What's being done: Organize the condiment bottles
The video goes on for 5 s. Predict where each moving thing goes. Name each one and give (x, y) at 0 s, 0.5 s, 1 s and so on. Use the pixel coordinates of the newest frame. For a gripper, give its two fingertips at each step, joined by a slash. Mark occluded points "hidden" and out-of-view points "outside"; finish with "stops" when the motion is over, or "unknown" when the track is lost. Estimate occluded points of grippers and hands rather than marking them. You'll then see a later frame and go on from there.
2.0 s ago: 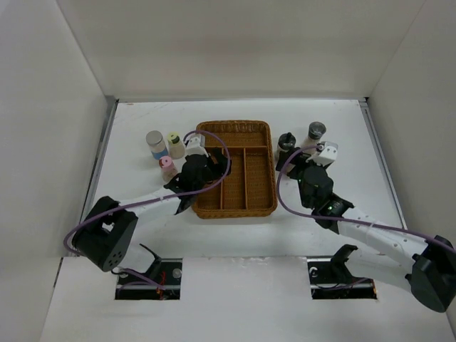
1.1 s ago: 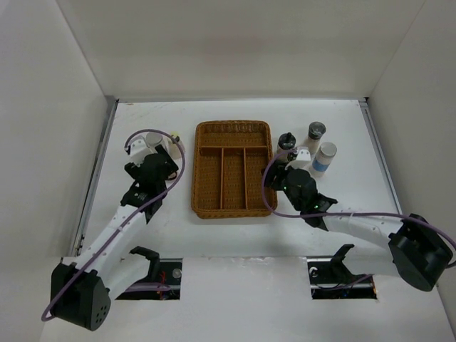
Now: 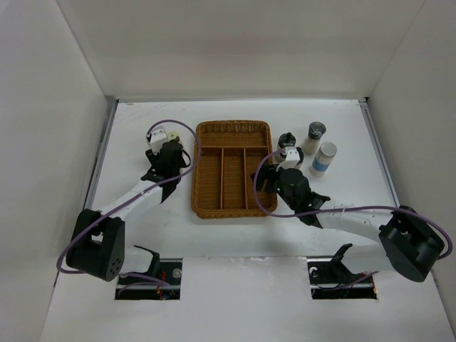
black-capped bottle: (295, 162) (295, 162) (295, 162) (295, 162) hidden (295, 162) (292, 162) (289, 157) (247, 134) (232, 133) (232, 133)
robot's left gripper: (162, 161)/(174, 156) (187, 123)/(200, 119) (205, 128)/(217, 126) (201, 132)/(221, 128) (189, 137)/(204, 132) (203, 169)/(212, 167) (199, 168)/(208, 166) stops
robot's right gripper: (251, 175)/(267, 173) (249, 176)/(266, 174) (248, 175)/(266, 173) (248, 175)/(267, 173) (259, 167)/(264, 166) (287, 152)/(309, 157) (289, 150)/(310, 155) (290, 151)/(306, 154) (244, 116)/(261, 117) (228, 130)/(243, 128) (229, 129)/(250, 128)

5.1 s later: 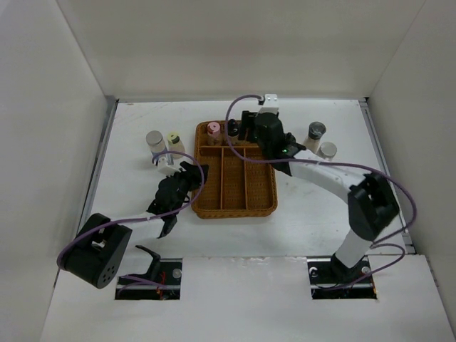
black-capped bottle: (285, 145) (285, 145) (285, 145) (279, 141) (259, 130) (251, 134) stops
robot's left gripper: (197, 169)/(206, 165) (199, 169)/(208, 165) (198, 169)/(208, 165) (198, 169)/(207, 165) (196, 168)/(206, 164) (195, 168)/(205, 164) (187, 163)/(201, 158) (156, 147)/(174, 135) (147, 138)/(167, 127) (145, 137)/(163, 126) (142, 143)/(161, 132)
robot's right gripper: (242, 125)/(259, 125) (277, 132)/(300, 135) (279, 139)/(295, 141) (273, 130)/(290, 132) (254, 116)/(272, 117) (245, 130)/(261, 130) (252, 124)/(274, 125) (263, 164)/(269, 164) (252, 167)/(269, 168) (251, 169)/(269, 169) (248, 170)/(267, 170)

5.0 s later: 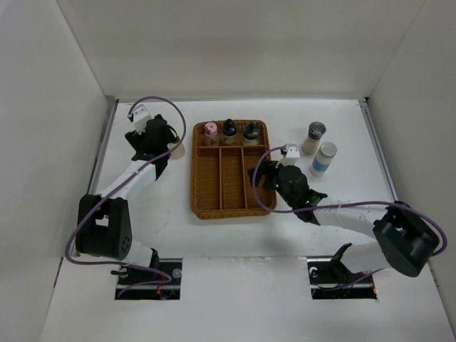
yellow-capped bottle: (175, 145) (175, 145) hidden (175, 145) (175, 145) hidden (175, 145) hidden (198, 168) (207, 178) (207, 180)
robot's left gripper: (142, 143)/(161, 132) (145, 148)/(159, 140) (172, 145)/(189, 140) (198, 149)/(215, 146) (193, 142)/(215, 138) (162, 137)/(179, 129) (167, 138)/(178, 133) (162, 150)/(175, 144) (192, 159)/(206, 157) (201, 170)/(214, 169) (190, 164)/(214, 162)
robot's right gripper: (248, 170)/(267, 170) (248, 171)/(267, 170) (248, 171)/(266, 170) (248, 171)/(266, 170) (247, 171)/(266, 170) (247, 172)/(266, 171) (247, 172)/(266, 171) (247, 172)/(266, 171) (247, 172)/(266, 171) (249, 171)/(269, 170) (258, 164)/(272, 163)

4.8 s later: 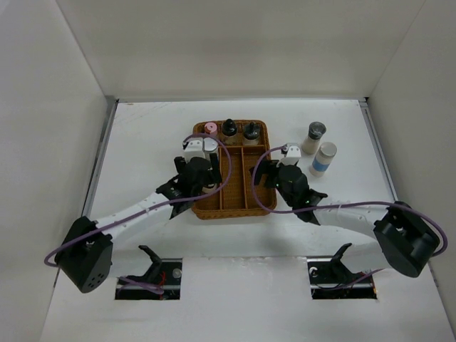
blue-label jar with silver lid: (323, 159) (323, 159) (323, 159) (317, 157) (300, 151) (249, 145) (252, 148) (254, 152) stops
robot's left gripper: (194, 169)/(216, 168) (183, 158)/(192, 155) (182, 169)/(189, 166) (184, 168)/(191, 165) (179, 167)/(186, 163) (177, 168)/(185, 164) (179, 170)/(186, 166) stops
robot's right gripper: (251, 168)/(271, 168) (274, 153)/(276, 154) (325, 129)/(348, 141) (316, 144)/(338, 152) (296, 138)/(314, 141) (241, 135)/(258, 133) (246, 138)/(262, 136) (242, 141)/(264, 139) (288, 116)/(312, 121) (307, 129)/(329, 135) (309, 130)/(325, 135)

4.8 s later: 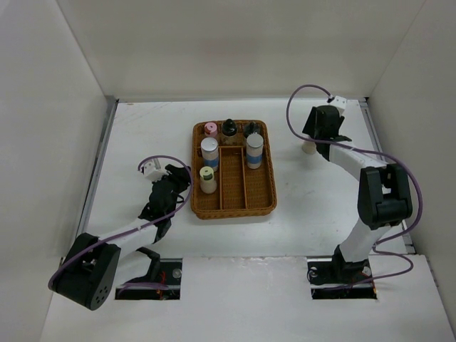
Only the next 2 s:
grey-topped grinder bottle: (313, 138) (297, 152) (275, 167) (259, 178) (257, 180)
robot's left gripper: (180, 171)/(188, 167) (179, 171)/(188, 166) (171, 173)/(188, 162) (167, 173)/(186, 161) (163, 175)/(182, 161)
robot's right gripper: (310, 126)/(325, 131) (298, 136)/(316, 140) (258, 160)/(276, 158) (250, 168)/(267, 166) (254, 160)/(277, 157)

